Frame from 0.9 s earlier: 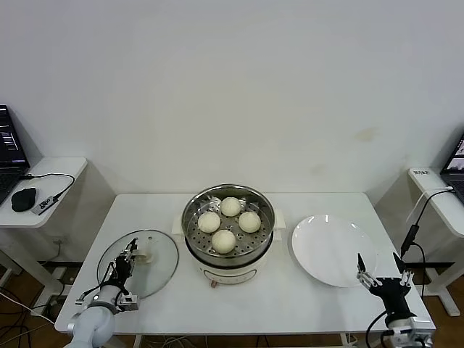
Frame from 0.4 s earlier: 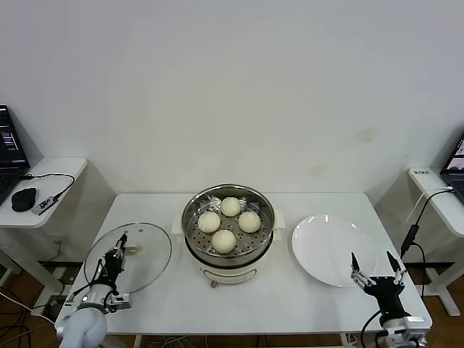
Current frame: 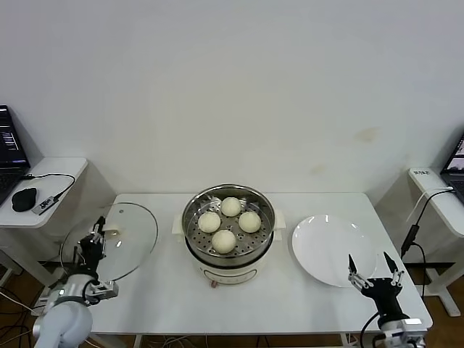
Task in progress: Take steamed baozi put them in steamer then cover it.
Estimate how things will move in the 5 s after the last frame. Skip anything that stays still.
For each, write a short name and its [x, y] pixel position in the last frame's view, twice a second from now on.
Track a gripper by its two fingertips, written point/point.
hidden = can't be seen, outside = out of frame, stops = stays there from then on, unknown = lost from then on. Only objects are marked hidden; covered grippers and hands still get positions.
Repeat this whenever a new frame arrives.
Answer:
glass lid with cream handle: [109, 242] [137, 221] [178, 214] [209, 214] [223, 215] [226, 219] stops
robot's left gripper: [107, 216]/[108, 218] [122, 191]/[124, 193] [169, 184]/[171, 186] [206, 182]/[206, 184] [222, 183]/[222, 185] [225, 187]/[225, 189] [226, 190]/[226, 192] [228, 193]/[228, 195] [227, 191]/[228, 198] [221, 191]/[226, 212] [192, 211]/[212, 232]
robot's right gripper: [383, 252]/[351, 253] [381, 251]/[348, 254] [369, 255]/[336, 258] [362, 255]/[331, 259] [360, 258]/[329, 262] [359, 259]/[328, 264] [357, 259]/[326, 264] stops

